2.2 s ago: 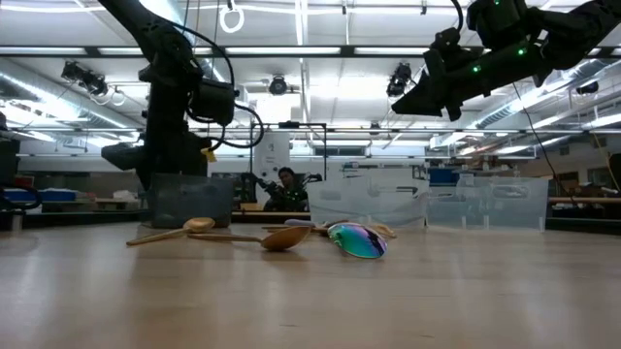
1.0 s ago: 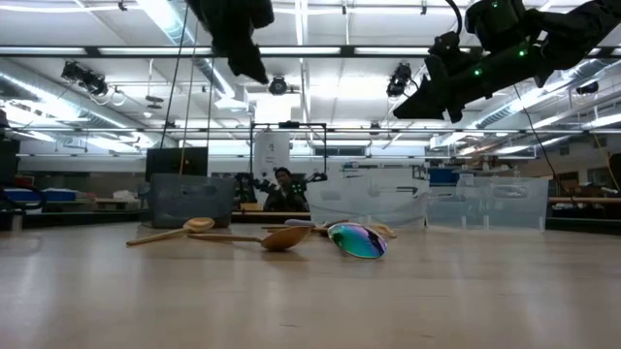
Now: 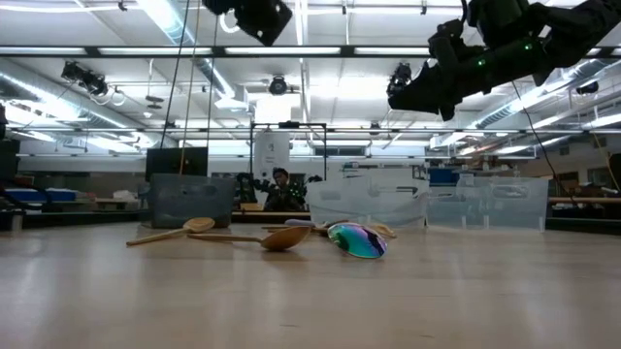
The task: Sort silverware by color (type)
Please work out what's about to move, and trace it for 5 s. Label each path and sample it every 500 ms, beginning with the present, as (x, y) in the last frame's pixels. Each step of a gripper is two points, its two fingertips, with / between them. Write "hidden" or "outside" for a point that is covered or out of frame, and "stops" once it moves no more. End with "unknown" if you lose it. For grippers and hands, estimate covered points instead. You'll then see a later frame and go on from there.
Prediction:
robot's left gripper: (278, 26)/(257, 7) (268, 37)/(246, 23) outside (228, 1)/outside (222, 30)/(196, 19) (223, 65)/(203, 57) (219, 48)/(198, 40) (232, 59)/(216, 55) (236, 76)/(225, 70) (235, 88)/(226, 81) (230, 99)/(222, 93)
robot's right gripper: (389, 101)/(390, 105) (385, 89)/(387, 93) (385, 80)/(387, 85) (376, 48)/(379, 54) (338, 47)/(341, 53) (319, 32)/(322, 38) (306, 55)/(310, 59) (293, 60)/(297, 65) (295, 119)/(300, 122) (314, 177)/(324, 180) (327, 192)/(340, 195)

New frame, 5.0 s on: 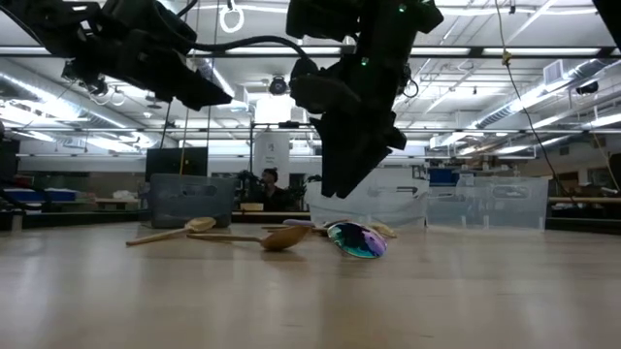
iridescent metal spoon: (353, 239) (353, 239) (353, 239) (372, 237) (373, 236) (368, 208) (350, 154) (338, 105) (335, 63) (347, 74) (352, 80)
robot's right gripper: (327, 192)/(340, 195) (318, 189)/(334, 192) (332, 238)/(349, 237) (354, 248)/(360, 247) (354, 246)/(356, 246) (348, 223)/(350, 223) (339, 157)/(340, 156) (325, 107)/(326, 107) (326, 69)/(327, 69) (340, 79)/(341, 79) (346, 86)/(347, 86)

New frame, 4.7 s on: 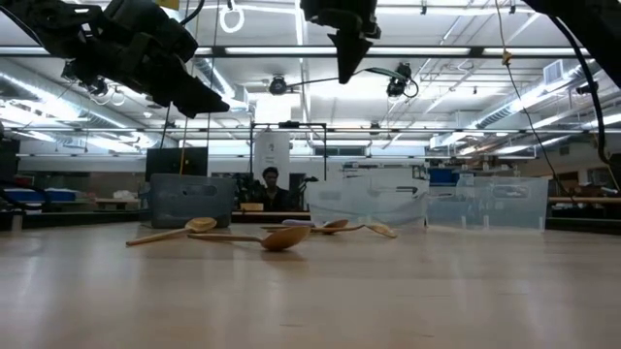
iridescent metal spoon: (351, 77) (353, 82) (354, 104) (357, 123) (362, 142) (368, 160) (371, 173) (373, 184) (375, 196) (374, 206) (372, 210)
robot's right gripper: (344, 82)/(345, 82) (347, 88)/(348, 88) (347, 109)/(347, 109) (352, 130)/(352, 130) (356, 144)/(357, 144) (361, 165)/(362, 165) (367, 185)/(368, 184) (369, 203)/(370, 202) (366, 209)/(367, 208) (364, 215)/(367, 213) (370, 214)/(375, 210)

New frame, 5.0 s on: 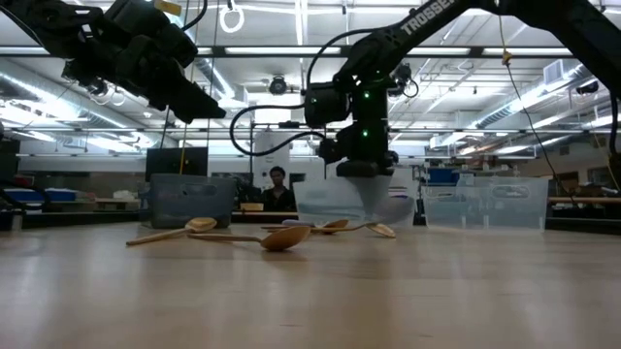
robot's left gripper: (224, 114)/(217, 107) (224, 114)/(217, 106) (233, 95)/(227, 88) (234, 95)/(227, 88) (234, 94)/(228, 87) (231, 102)/(224, 95) (232, 99)/(226, 92) (226, 111)/(220, 102) (237, 110)/(233, 99) (266, 123)/(268, 110) (289, 162)/(296, 152)
robot's right gripper: (370, 214)/(375, 210) (358, 183)/(366, 178) (333, 141)/(346, 141) (318, 122)/(335, 123) (315, 117)/(332, 119) (310, 109)/(323, 111) (304, 159)/(306, 154) (299, 172)/(296, 166) (348, 170)/(346, 160) (385, 115)/(384, 104) (387, 51)/(396, 42)

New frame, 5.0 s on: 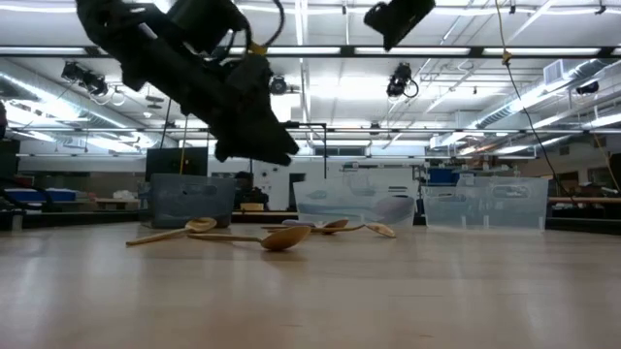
lavender-handled spoon: (299, 224) (299, 224) (291, 225) (283, 226) (277, 227) (277, 227) (277, 218) (280, 171) (258, 134) (213, 131) (183, 163)
robot's left gripper: (289, 162)/(296, 152) (300, 207)/(311, 201) (295, 234)/(308, 233) (295, 200)/(305, 202) (275, 208)/(284, 211) (278, 230)/(286, 234) (279, 228)/(281, 229) (281, 175)/(283, 175) (257, 131)/(258, 131) (209, 130)/(208, 133) (173, 155)/(171, 158)
robot's right gripper: (387, 51)/(396, 42) (409, 44)/(422, 35) (417, 46)/(428, 38) (419, 45)/(428, 38) (423, 52)/(432, 43) stops

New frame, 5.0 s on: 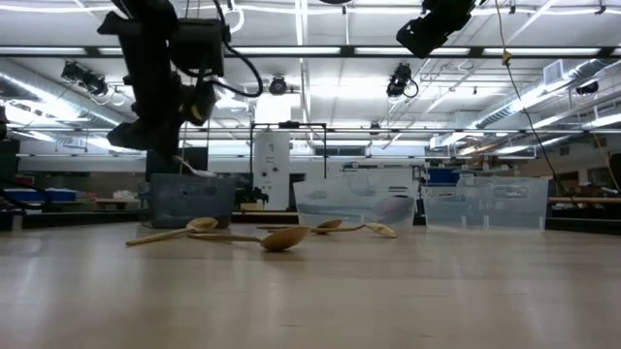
lavender-handled spoon: (183, 163) (183, 184) (189, 192) (190, 195) (190, 196) (191, 199) (190, 212) (190, 215) stops
robot's left gripper: (173, 155)/(171, 158) (176, 170)/(172, 173) (182, 182)/(178, 184) (188, 191)/(184, 193) (187, 193)/(183, 195) (193, 192)/(189, 194) (187, 216)/(183, 217) (188, 215)/(180, 218) (185, 211)/(175, 216) (186, 190)/(177, 193) (208, 161)/(207, 162)

